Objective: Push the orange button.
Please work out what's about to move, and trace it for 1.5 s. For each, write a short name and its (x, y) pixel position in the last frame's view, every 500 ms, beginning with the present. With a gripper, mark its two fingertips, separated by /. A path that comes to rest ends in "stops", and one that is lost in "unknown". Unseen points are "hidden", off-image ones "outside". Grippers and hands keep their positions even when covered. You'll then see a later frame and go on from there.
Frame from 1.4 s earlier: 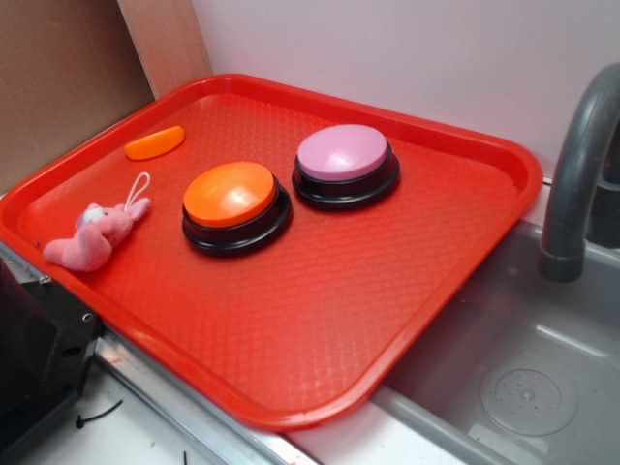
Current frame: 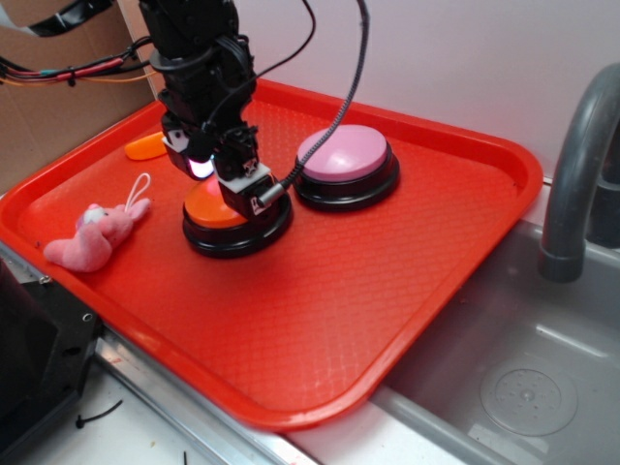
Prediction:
robot's right gripper: (212, 179)/(260, 206) (194, 163)/(238, 191) (156, 80)/(208, 99) (134, 49)/(190, 67)

